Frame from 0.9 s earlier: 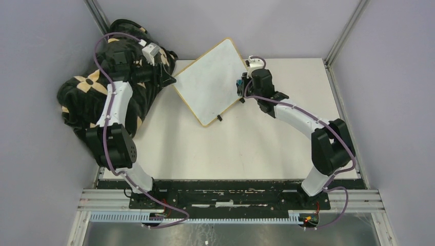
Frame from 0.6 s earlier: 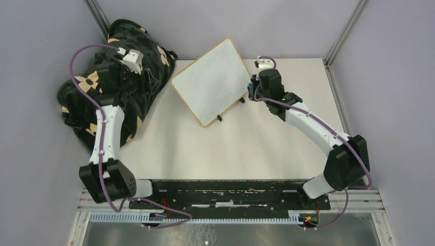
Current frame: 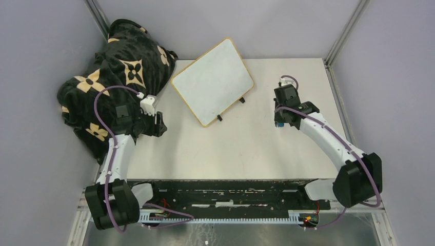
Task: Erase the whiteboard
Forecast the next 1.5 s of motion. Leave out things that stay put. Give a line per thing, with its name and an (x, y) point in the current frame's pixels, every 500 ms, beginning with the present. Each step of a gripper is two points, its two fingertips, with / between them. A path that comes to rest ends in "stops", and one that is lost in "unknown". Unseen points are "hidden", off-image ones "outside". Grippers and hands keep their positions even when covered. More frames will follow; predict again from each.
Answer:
blue eraser: (279, 122) (289, 131) (294, 135) hidden
robot's right gripper: (279, 117)/(280, 117) (276, 127)/(284, 127) (278, 129)/(287, 130) (280, 128)/(289, 130)

